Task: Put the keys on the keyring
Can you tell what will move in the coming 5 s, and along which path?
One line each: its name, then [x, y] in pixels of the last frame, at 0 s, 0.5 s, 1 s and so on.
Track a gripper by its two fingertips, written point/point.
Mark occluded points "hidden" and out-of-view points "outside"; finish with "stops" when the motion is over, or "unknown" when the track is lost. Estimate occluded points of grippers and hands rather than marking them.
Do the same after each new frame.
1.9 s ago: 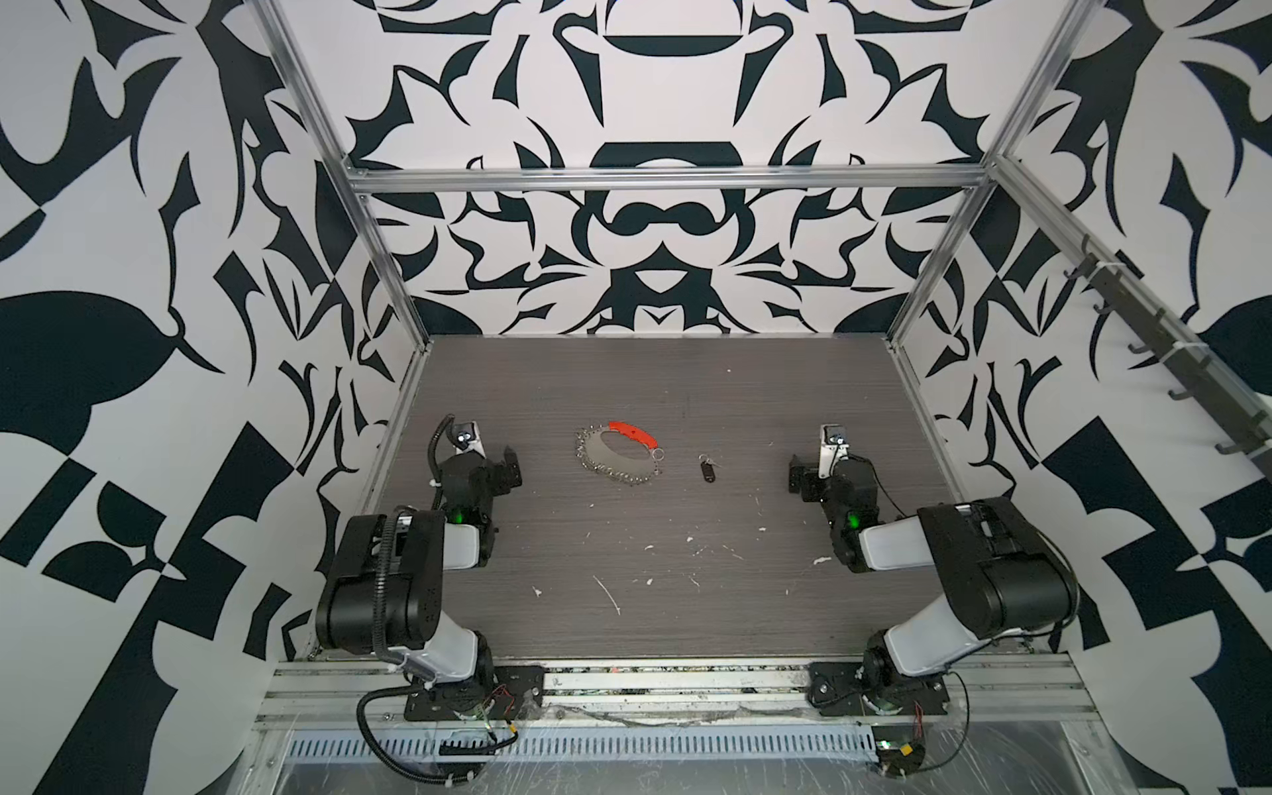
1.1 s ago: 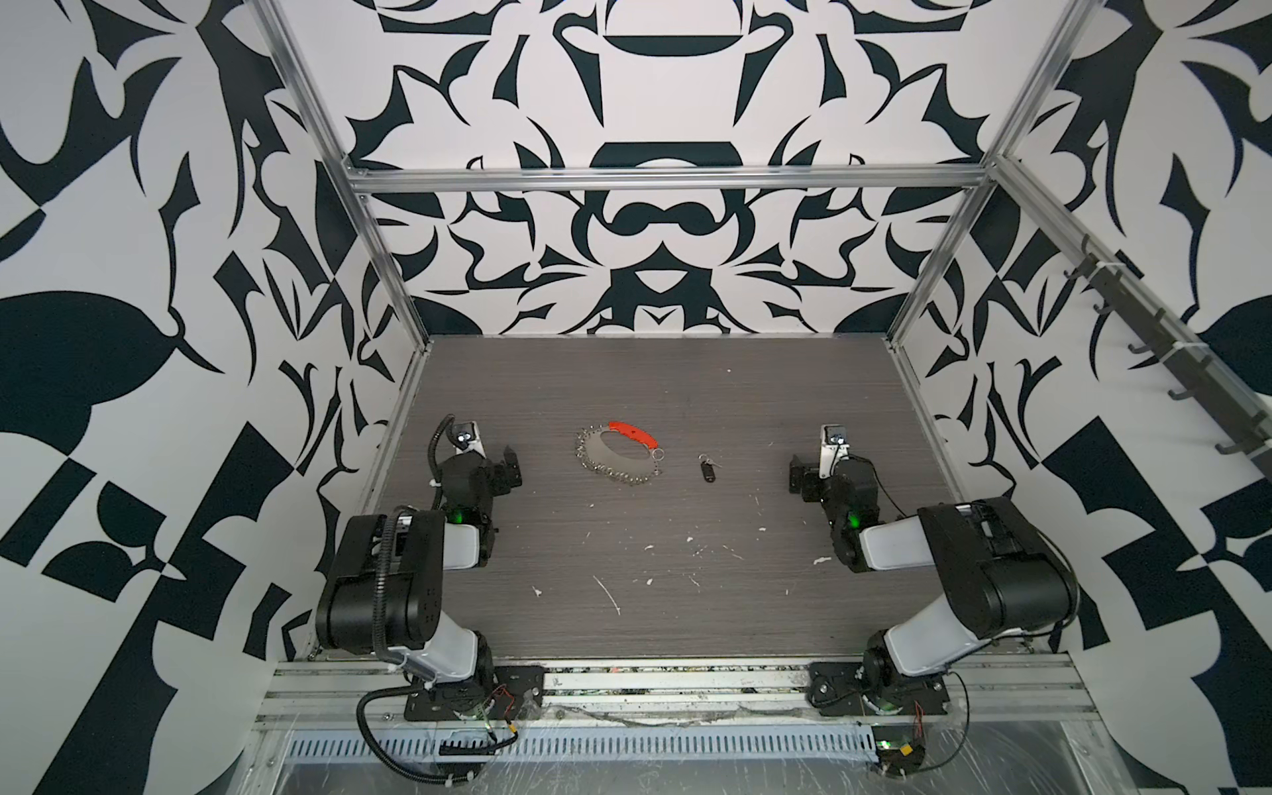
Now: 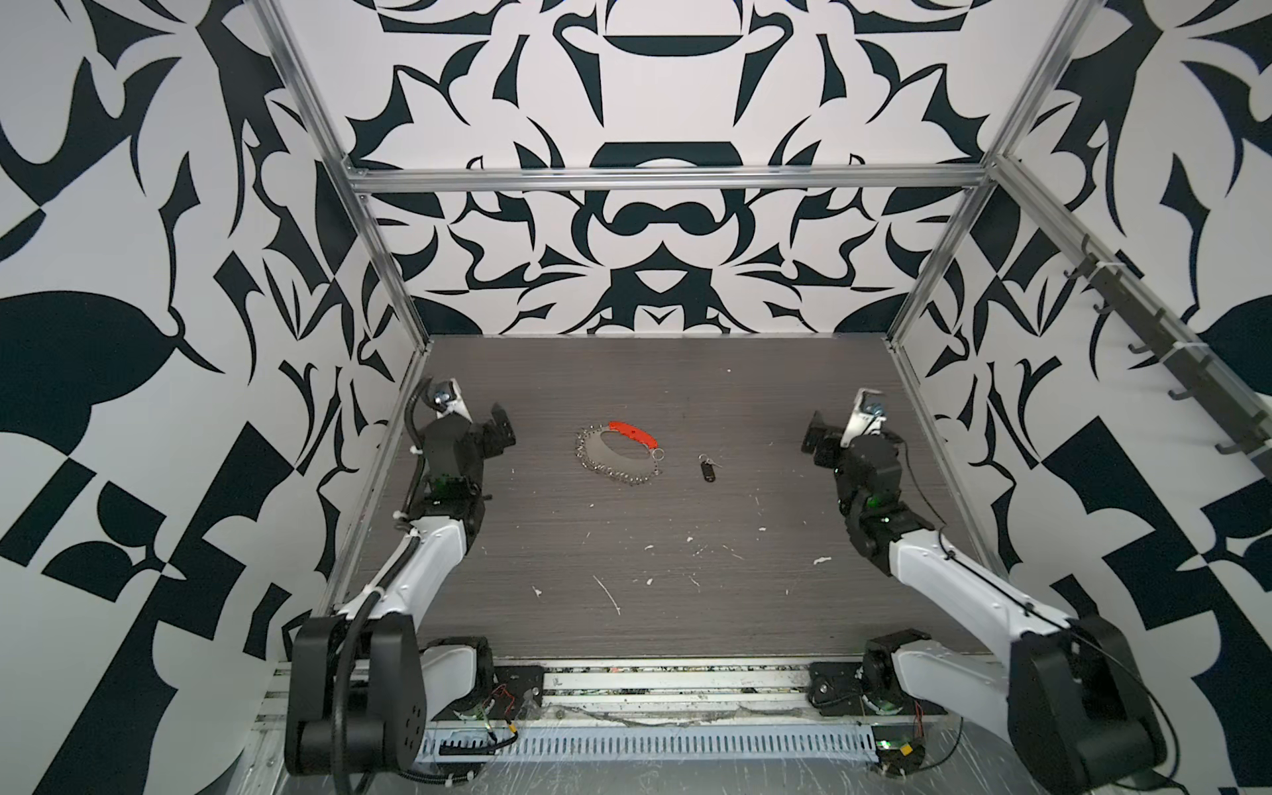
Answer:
large metal keyring with red handle: [618, 451] [618, 451] [618, 451] [618, 451] [618, 451] [618, 451] [615, 449] [614, 440] [641, 425] [652, 404] [640, 383]
robot's left gripper: [448, 416]/[499, 403] [454, 428]/[507, 409] [469, 455]/[510, 428] [507, 487]/[537, 460] [512, 481]/[541, 454] [515, 480]/[544, 454] [519, 481]/[547, 455] [524, 474]/[554, 451] [524, 398]/[560, 386] [571, 357]/[589, 354] [576, 359]/[598, 352]
robot's right gripper: [821, 412]/[875, 423] [777, 422]/[813, 430] [670, 462]/[684, 458] [659, 474]/[671, 468] [650, 478]/[663, 469] [654, 477]/[662, 472] [656, 475]/[656, 475] [655, 458]/[655, 458] [633, 397]/[633, 397] [638, 357]/[638, 357] [633, 353]/[633, 353]

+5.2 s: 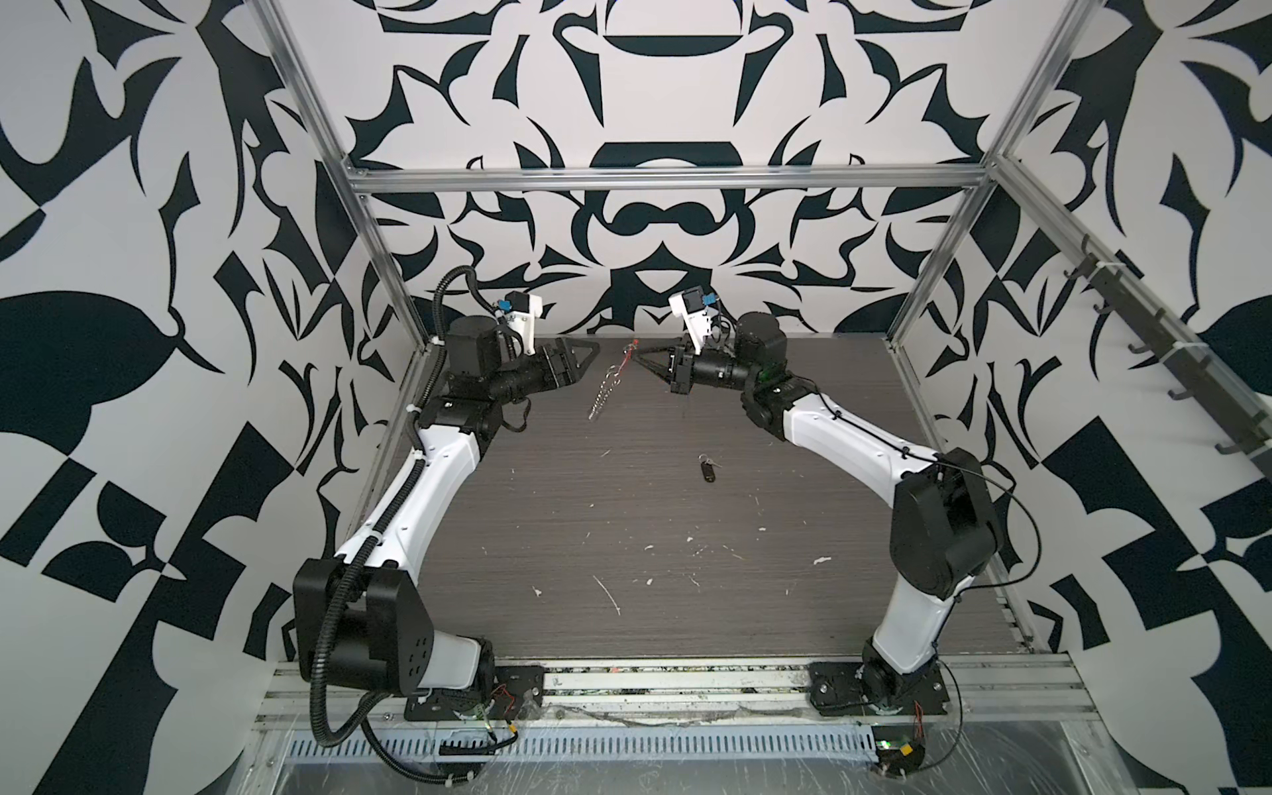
large metal keyring with red handle: [616, 376] [619, 389] [630, 390] [613, 375] [614, 376] [606, 367] [602, 367] [617, 374] [610, 380] [580, 387] [576, 399]
robot's left gripper: [575, 353]/[598, 347] [602, 361]/[617, 357] [585, 334]/[593, 332] [596, 335]/[602, 332] [597, 331]/[602, 328] [598, 331]/[602, 328] [599, 329]/[601, 327] [598, 329]/[598, 329] [593, 339]/[593, 339] [569, 349]/[569, 349] [575, 371]/[576, 370]
robot's right gripper: [633, 354]/[633, 354] [627, 354]/[627, 354] [623, 347]/[623, 347] [612, 344]/[612, 344] [609, 338]/[609, 338] [607, 330]/[607, 330] [602, 332]/[602, 332] [598, 332]/[598, 332] [612, 343]/[614, 340] [608, 357]/[614, 353] [597, 380]/[602, 377]

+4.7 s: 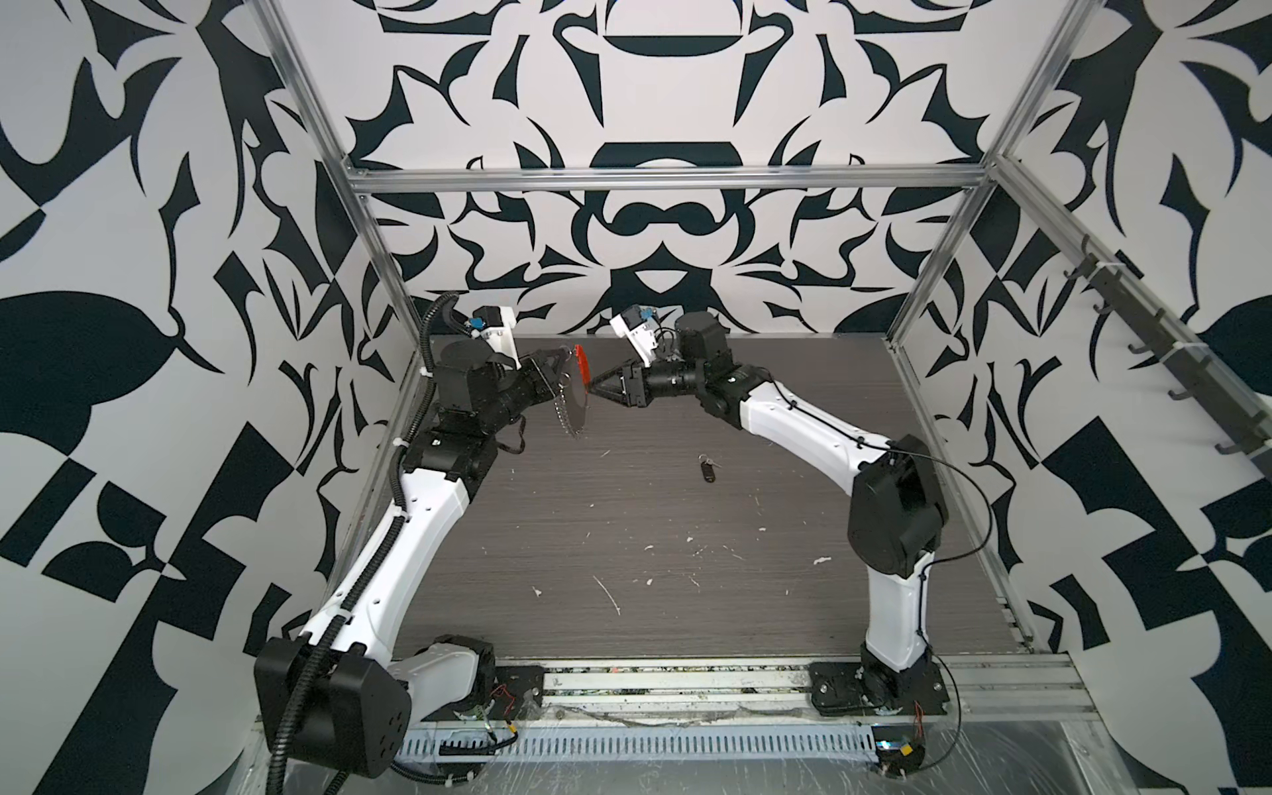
large metal keyring with red handle: [564, 390] [584, 405] [594, 412] stops
robot's left gripper: [565, 354]/[566, 354] [584, 375]/[584, 375] [588, 375]/[588, 375] [588, 371]/[589, 371] [587, 367]/[587, 367] [587, 365]/[587, 365] [584, 360]/[584, 360] [583, 362]/[584, 362] [584, 359]/[584, 359] [581, 357]/[581, 357] [585, 372]/[585, 372]
robot's right gripper: [589, 385]/[595, 381] [603, 355]/[605, 353] [595, 352]/[596, 351] [595, 365]/[597, 364] [590, 370]/[592, 368] [587, 370]/[588, 369] [584, 364]/[584, 364] [585, 365]/[586, 364] [584, 360]/[585, 360] [580, 357]/[580, 357] [591, 373]/[592, 372]

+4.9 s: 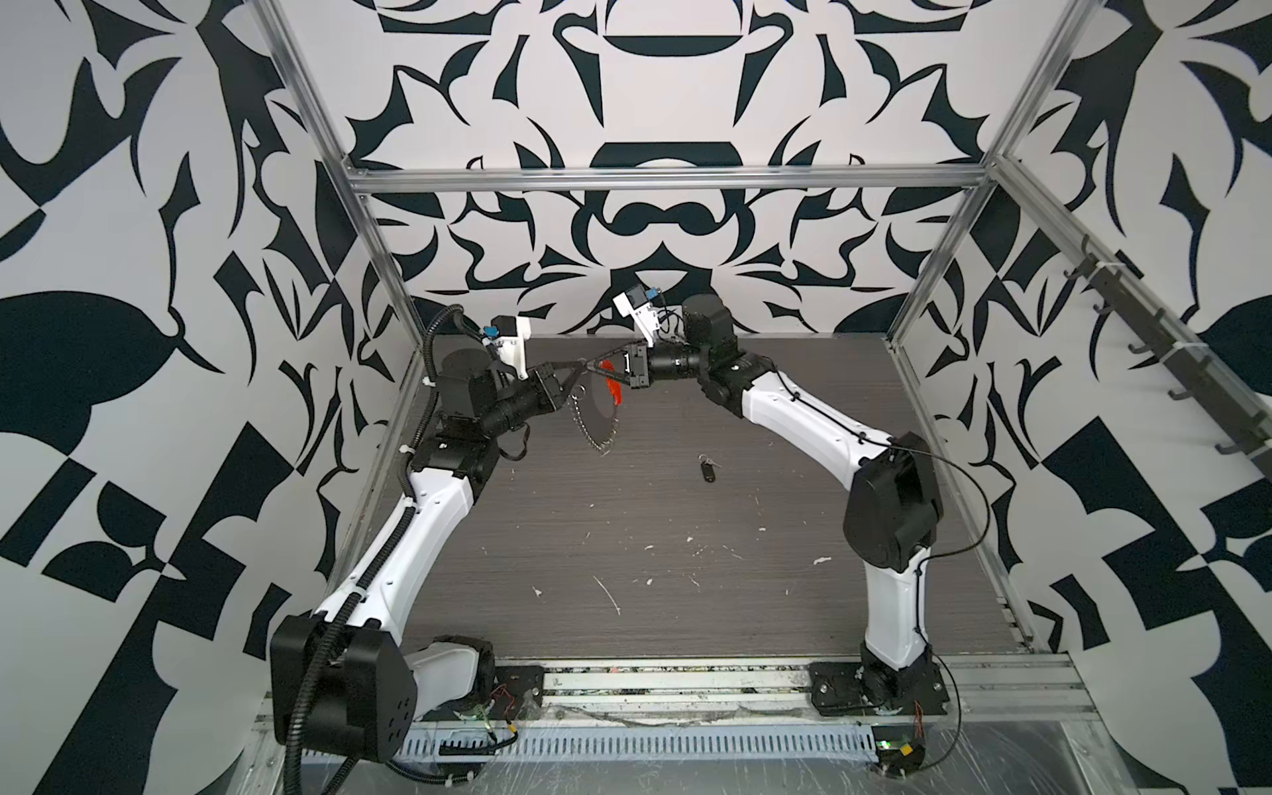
robot's left gripper: [583, 367]/[583, 367] [585, 381]/[585, 381] [590, 388]/[590, 388] [591, 388]/[591, 388] [591, 387]/[592, 387] [592, 386]/[592, 386] [592, 385]/[592, 385] [588, 382]/[588, 382] [587, 387]/[587, 387] stops
robot's right gripper: [586, 368]/[586, 368] [603, 389]/[607, 385] [596, 378]/[600, 374] [593, 377]/[595, 375] [592, 380]/[595, 376] [593, 385]/[595, 383] [592, 383]/[593, 381] [589, 381]/[589, 381] [589, 386]/[589, 386] [590, 389]/[590, 389] [622, 382]/[626, 379]

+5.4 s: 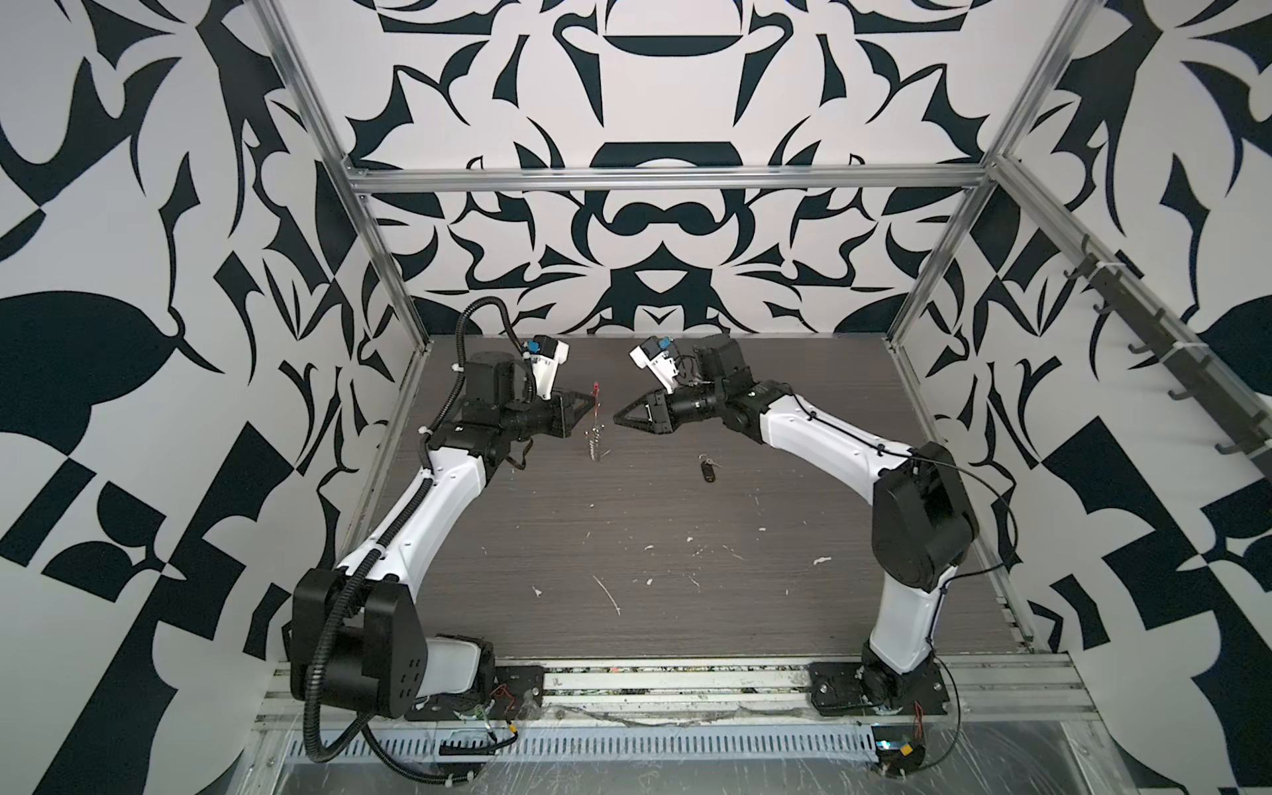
large metal keyring with red handle: [594, 421] [601, 447] [610, 439] [611, 446] [615, 452] [615, 453] [607, 457] [608, 452] [611, 447] [601, 444] [589, 442]

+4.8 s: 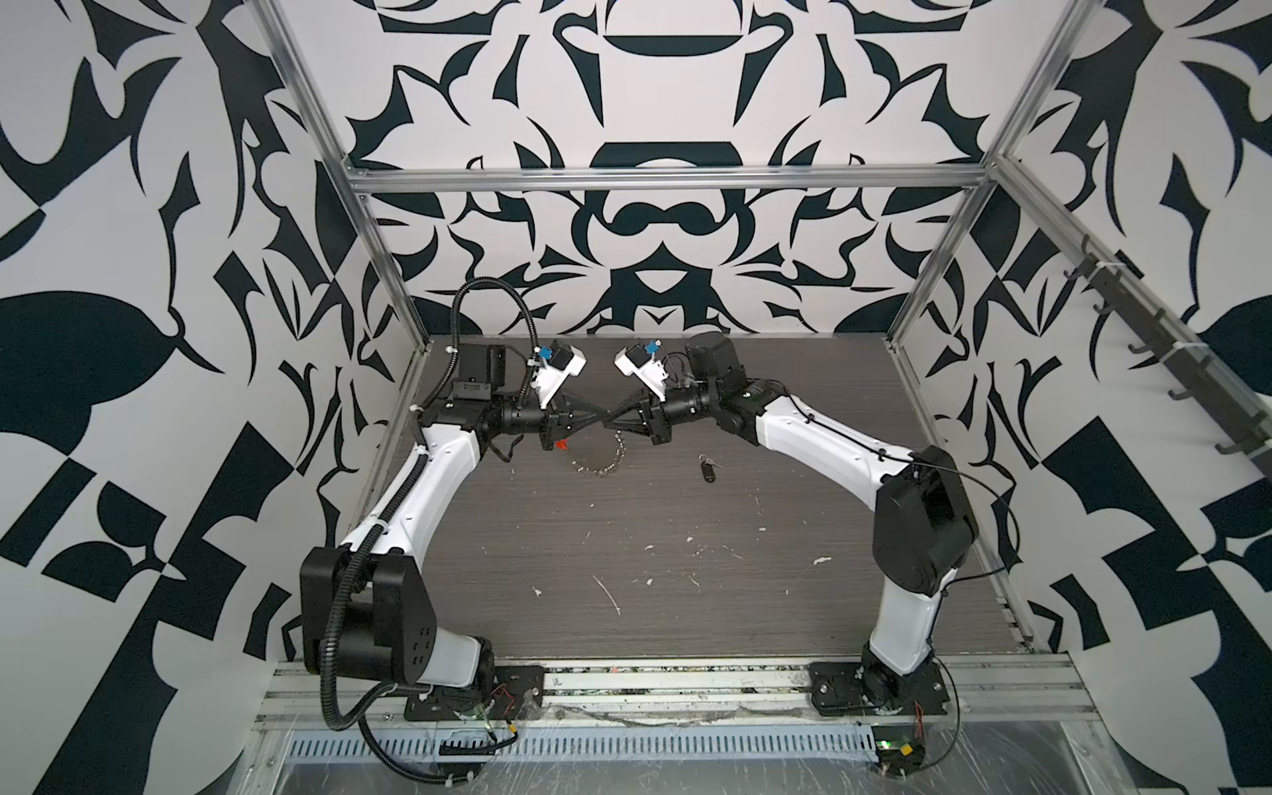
large metal keyring with red handle: [588, 441] [590, 444] [588, 440] [584, 430] [582, 424] [576, 431] [573, 435] [571, 438] [577, 438] [590, 462] [594, 481]
robot's left gripper: [608, 414]/[608, 414] [609, 415]/[609, 415] [606, 407]/[611, 416] [590, 401]/[597, 407] [597, 402]/[599, 403] [594, 380]/[598, 385] [602, 394]/[605, 398] [603, 397]/[603, 397] [603, 393]/[603, 393] [628, 423]/[628, 423] [633, 425]/[638, 426]
robot's right gripper: [603, 424]/[603, 424] [602, 426]/[603, 425] [604, 420]/[604, 420] [604, 409]/[604, 409] [601, 403]/[601, 403] [599, 410]/[599, 410] [597, 412]/[597, 411] [595, 412]/[595, 412] [596, 408]/[596, 408] [619, 439]/[619, 439] [633, 448]/[633, 448]

